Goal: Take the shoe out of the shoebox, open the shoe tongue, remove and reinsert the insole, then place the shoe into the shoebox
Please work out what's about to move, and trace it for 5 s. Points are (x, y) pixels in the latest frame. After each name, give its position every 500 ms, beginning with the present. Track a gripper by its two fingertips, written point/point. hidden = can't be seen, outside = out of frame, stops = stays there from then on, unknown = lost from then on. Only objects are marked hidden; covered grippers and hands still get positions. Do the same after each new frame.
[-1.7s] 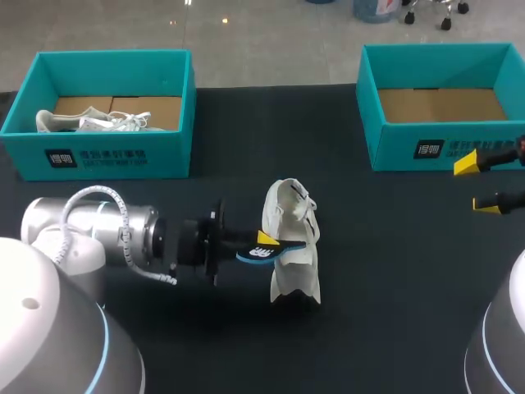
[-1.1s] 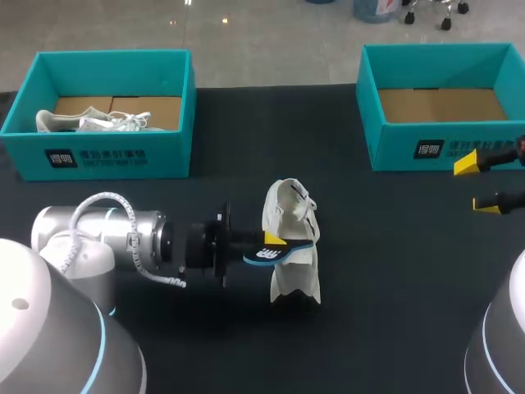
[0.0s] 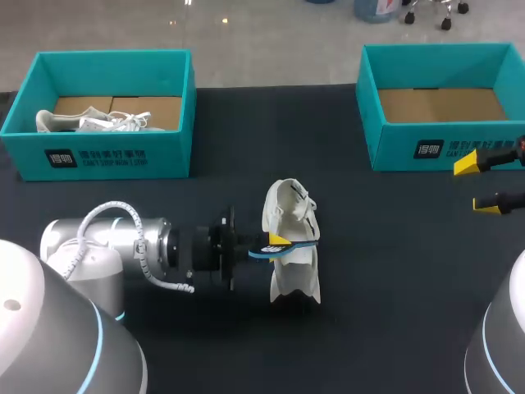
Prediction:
black insole with blue edge: (285, 250) (286, 250) (288, 250) (291, 250) (290, 256) (291, 255) (293, 248) (294, 244) stops

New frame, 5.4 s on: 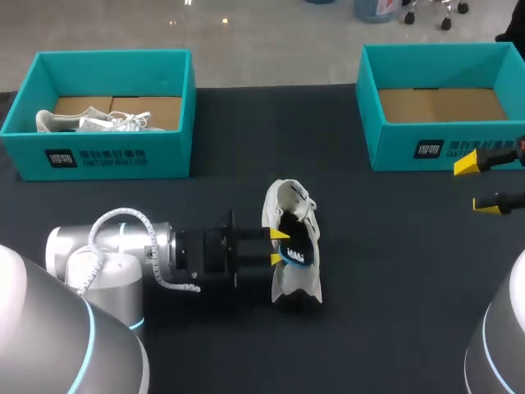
robot's left gripper: (288, 241)/(289, 251) (284, 252)/(284, 256) (287, 246)/(287, 247) (288, 239)/(288, 252) (289, 250)/(289, 257) (289, 246)/(289, 247) (293, 247)/(292, 254) (287, 251)/(286, 256) (291, 254)/(291, 255) (281, 252)/(281, 253) (269, 241)/(268, 241)

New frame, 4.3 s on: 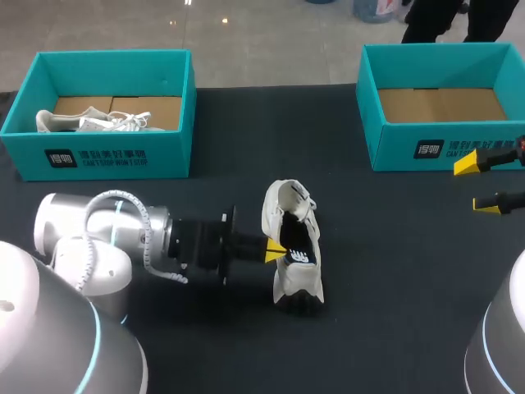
robot's left gripper: (285, 252)/(284, 253) (273, 245)/(273, 245) (265, 239)/(264, 240) (261, 243)/(260, 243) (266, 241)/(265, 241) (283, 244)/(283, 244) (290, 261)/(290, 261) (296, 274)/(296, 274) (293, 268)/(292, 268) (300, 279)/(300, 279) (302, 280)/(302, 280)

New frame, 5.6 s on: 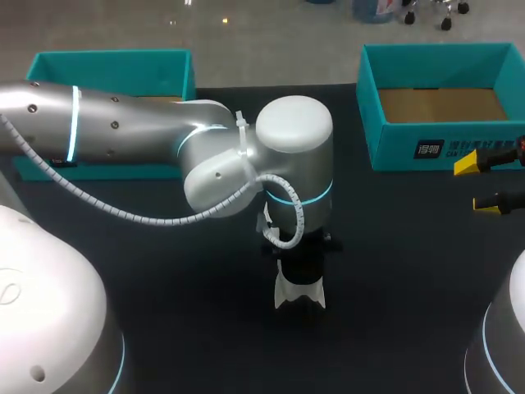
robot's left gripper: (303, 280)/(303, 280) (301, 267)/(300, 267) (301, 271)/(301, 271) (301, 248)/(300, 248) (294, 233)/(293, 233) (307, 234)/(277, 235) (316, 232)/(273, 234) (315, 222)/(272, 225) (309, 200)/(266, 204) (286, 183)/(268, 185) (283, 197)/(283, 197)

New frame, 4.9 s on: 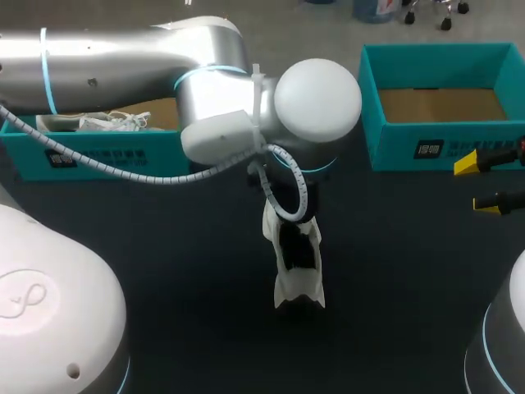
robot's left gripper: (282, 193)/(281, 194) (286, 209)/(286, 209) (286, 210)/(285, 210) (293, 203)/(292, 203) (287, 231)/(286, 231) (288, 225)/(287, 225) (287, 227)/(286, 227) (286, 238)/(286, 238) (305, 256)/(305, 256) (304, 259)/(302, 279) (303, 263)/(299, 305)

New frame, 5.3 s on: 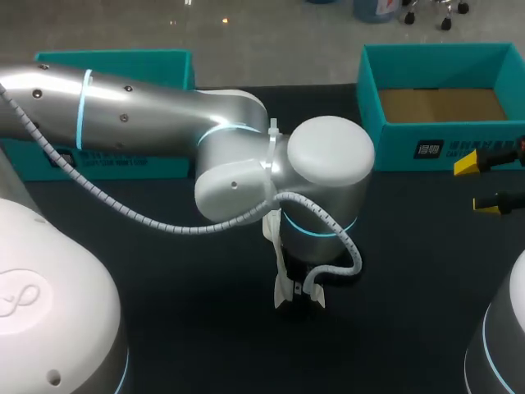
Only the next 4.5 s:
white sneaker with black heel: (295, 250) (295, 250) (296, 240) (297, 230) (295, 211) (289, 180) (287, 166) (272, 156) (229, 140) (173, 132)
robot's left gripper: (302, 275)/(299, 317) (302, 284)/(300, 322) (302, 300)/(302, 309) (304, 297)/(304, 306) (302, 275)/(302, 283) (288, 245)/(289, 253) (290, 229)/(291, 238) (281, 222)/(281, 230) (232, 199)/(232, 207) (176, 186)/(177, 194)

